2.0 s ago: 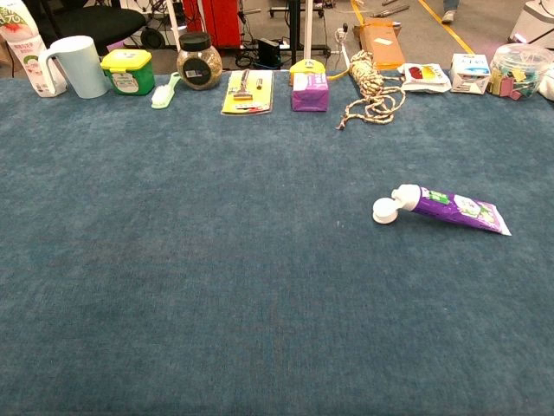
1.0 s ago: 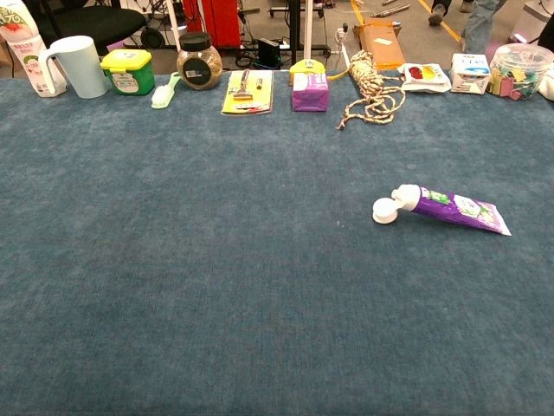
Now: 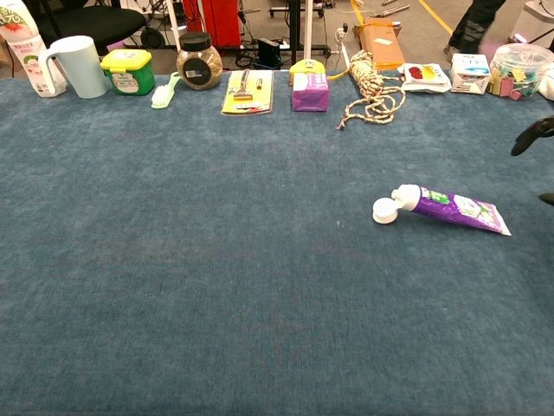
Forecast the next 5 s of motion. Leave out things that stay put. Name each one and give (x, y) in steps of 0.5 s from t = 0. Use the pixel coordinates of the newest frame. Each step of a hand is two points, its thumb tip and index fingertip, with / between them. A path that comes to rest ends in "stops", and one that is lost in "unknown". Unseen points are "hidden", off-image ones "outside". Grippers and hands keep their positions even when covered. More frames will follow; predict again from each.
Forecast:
purple toothpaste tube with white flip cap: (445, 208) (445, 208) (445, 208) (442, 208) (441, 209) (446, 207) (470, 198) (466, 180) (460, 167) (458, 147) (437, 159)
left robot hand: outside outside outside outside outside outside outside outside outside (69, 136)/(120, 39) (180, 137)/(215, 29)
right robot hand: (540, 197)/(513, 153) (480, 216)/(460, 183) (461, 218)/(443, 187) (445, 218)/(430, 189) (434, 220)/(422, 190) (432, 217)/(424, 187) (445, 203)/(445, 176) (436, 191)/(433, 161) (427, 182)/(429, 153) (422, 171)/(435, 149) (405, 182)/(420, 159)

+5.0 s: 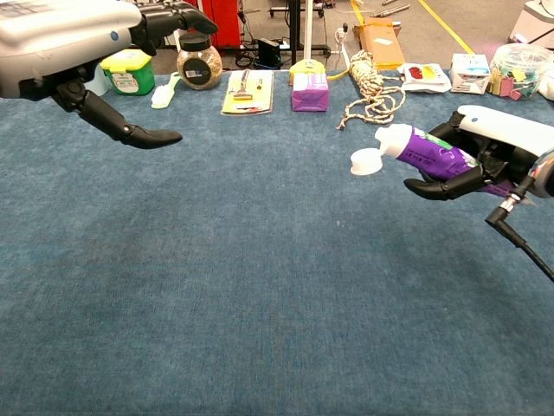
purple toothpaste tube with white flip cap: (437, 159) (423, 153) (405, 146) (396, 149) (396, 158) (397, 162) (395, 160) (381, 155) (368, 146) (361, 142) (364, 139)
left robot hand: (180, 137)/(215, 29) (235, 160)/(271, 59) (292, 171)/(325, 68) (321, 162)/(349, 60) (325, 137)/(351, 37) (342, 102)/(362, 28) (357, 54)/(344, 34) (385, 14)/(371, 56) (409, 1)/(397, 54) (422, 0)/(406, 52) (429, 0)/(411, 50)
right robot hand: (405, 182)/(420, 159) (391, 177)/(405, 153) (373, 173)/(388, 148) (365, 176)/(381, 151) (366, 188)/(380, 162) (364, 195)/(378, 168) (361, 192)/(375, 166) (345, 186)/(359, 160) (332, 178)/(347, 152) (327, 172)/(340, 148) (331, 164)/(342, 145)

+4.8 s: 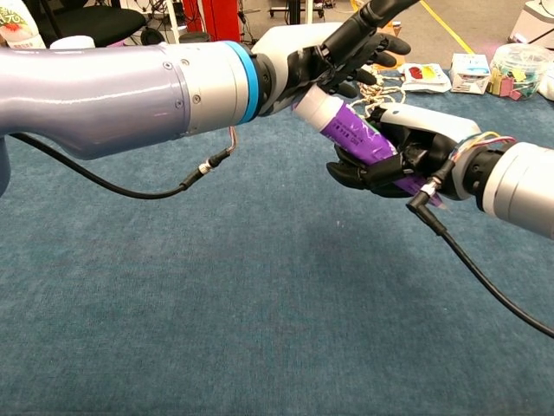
purple toothpaste tube with white flip cap: (362, 140) (367, 139) (378, 140) (393, 147) (427, 188) (439, 192) (395, 213) (379, 214) stops
left robot hand: (425, 0)/(409, 49) (435, 0)/(412, 52) (415, 0)/(401, 40) (373, 0)/(377, 20) (238, 0)/(258, 2) (210, 26)/(193, 18) (202, 31)/(177, 21) (168, 38)/(172, 31) outside outside outside
right robot hand: (328, 166)/(340, 146) (335, 160)/(345, 143) (344, 160)/(354, 143) (358, 166)/(367, 151) (402, 213)/(396, 192) (410, 215)/(389, 166) (424, 205)/(393, 126) (457, 171)/(428, 80) outside outside outside

